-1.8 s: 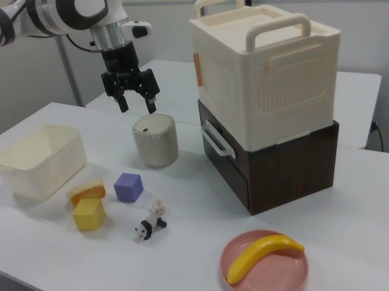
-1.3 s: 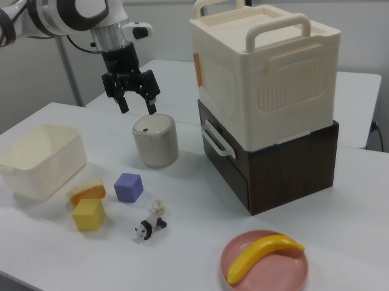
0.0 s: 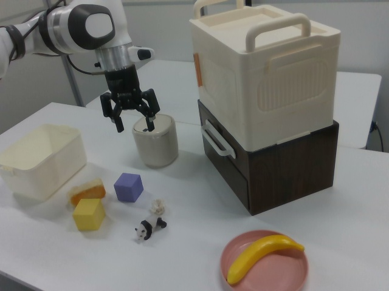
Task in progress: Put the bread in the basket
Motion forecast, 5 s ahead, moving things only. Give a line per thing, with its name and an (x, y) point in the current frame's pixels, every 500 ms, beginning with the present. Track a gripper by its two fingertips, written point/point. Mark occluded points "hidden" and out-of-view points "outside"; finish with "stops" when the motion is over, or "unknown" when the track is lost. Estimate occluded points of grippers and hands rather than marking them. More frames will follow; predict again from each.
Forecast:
gripper: (151, 130)/(123, 131) (151, 129)/(123, 130) (151, 129)/(123, 130) (152, 127)/(123, 129) (139, 124)/(111, 126) (116, 134)/(88, 138) (90, 151)/(62, 156) (91, 168)/(61, 175) (107, 173)/(78, 182) (106, 179)/(77, 190) (95, 177)/(67, 189)

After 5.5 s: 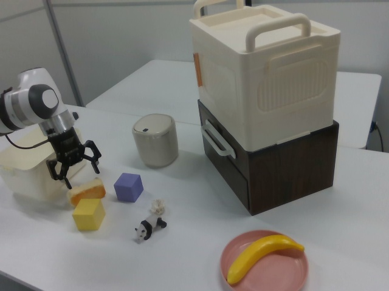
bread piece: (86, 193) (86, 193) (85, 191) (83, 189) (81, 186) stops
gripper: (97, 174)/(71, 188) (102, 174)/(81, 190) (101, 170)/(77, 184) (99, 158)/(72, 168) (93, 168)/(70, 169) (95, 175)/(73, 173) (96, 180)/(72, 175) (88, 178)/(63, 176) (98, 169)/(72, 182) (105, 170)/(85, 186) (106, 174)/(87, 190)

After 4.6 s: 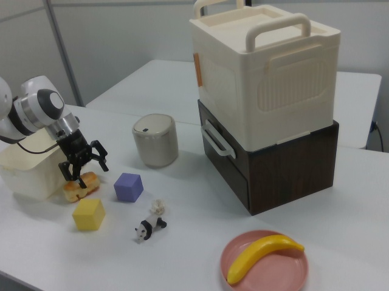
bread piece: (81, 187) (79, 184) (77, 182) (80, 171) (90, 146) (99, 120) (76, 127) (51, 135) (32, 141) hidden hidden
gripper: (106, 171)/(86, 187) (105, 174)/(86, 190) (96, 178)/(86, 187) (93, 181)/(91, 183) (123, 160)/(121, 162) (114, 125)/(111, 126) (74, 128)/(72, 129) (38, 143)/(35, 143) (35, 148)/(33, 149) (44, 146)/(24, 151) (47, 145)/(20, 150)

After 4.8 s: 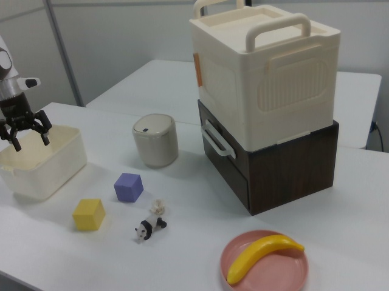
gripper: (47, 145)/(20, 150) (63, 134)/(37, 138) (146, 89)/(122, 90) (161, 104)/(137, 102) (169, 108)/(145, 104) (166, 108)/(142, 104) (156, 107)/(133, 103) (144, 108)/(124, 105) (144, 108)/(124, 105) (144, 108)/(124, 105) (140, 108)/(119, 103)

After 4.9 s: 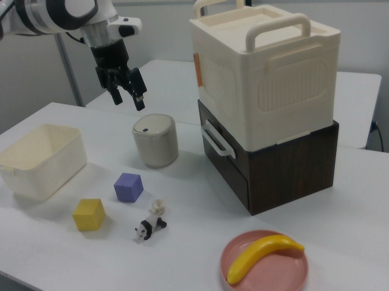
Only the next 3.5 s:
gripper: (141, 108)/(120, 104) (138, 104)/(115, 97) (136, 104)/(113, 97) (136, 104)/(112, 96) (134, 103)/(109, 96) (128, 105)/(101, 100) (125, 107)/(97, 103) (125, 107)/(98, 102)

